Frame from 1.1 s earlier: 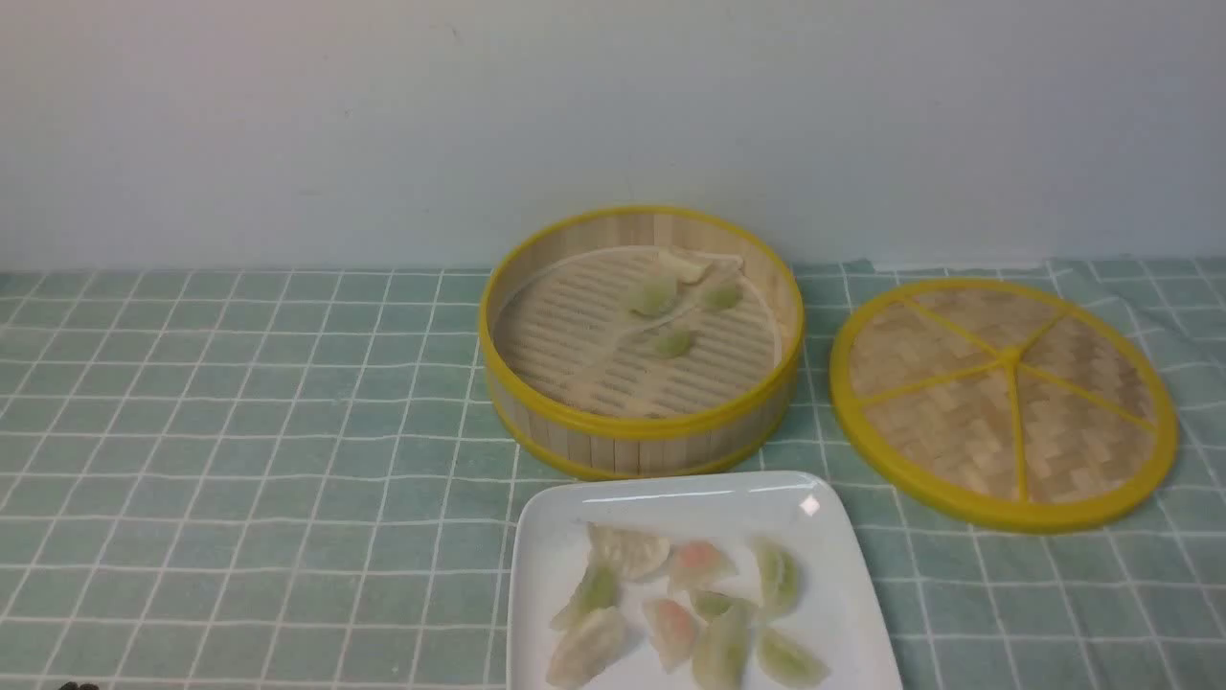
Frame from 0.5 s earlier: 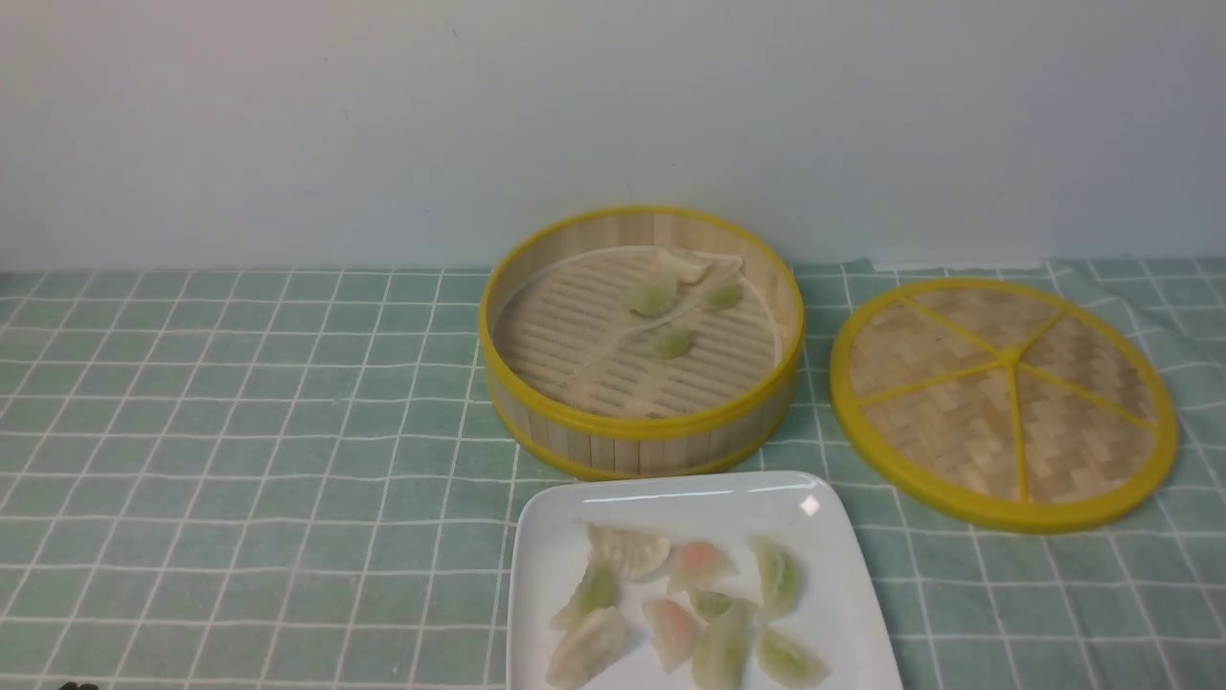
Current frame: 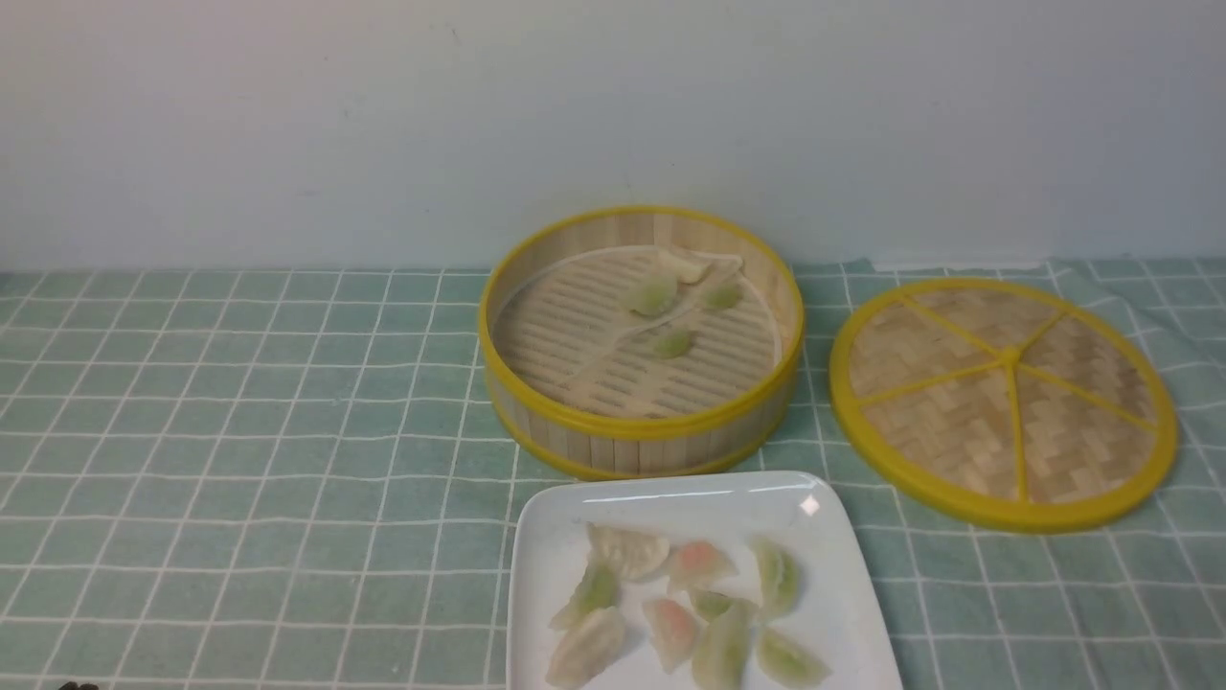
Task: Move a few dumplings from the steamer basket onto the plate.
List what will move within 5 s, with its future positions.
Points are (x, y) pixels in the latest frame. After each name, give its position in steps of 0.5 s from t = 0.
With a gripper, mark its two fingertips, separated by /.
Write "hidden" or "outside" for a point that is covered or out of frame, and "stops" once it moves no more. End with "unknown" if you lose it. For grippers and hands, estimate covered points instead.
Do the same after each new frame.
small green dumpling: (670, 343) (670, 343) (670, 343) (670, 343) (670, 343) (670, 343) (684, 388) (707, 462) (729, 537) (732, 560) (731, 569)
robot's right gripper: outside outside (1219, 366)/(1219, 366) (805, 253)/(805, 252) (674, 293)/(679, 291) (635, 351)/(698, 319) (655, 347)/(692, 327) (693, 298)/(740, 279) (718, 542)/(761, 515) (715, 543)/(785, 497) (1041, 276)/(1042, 275)

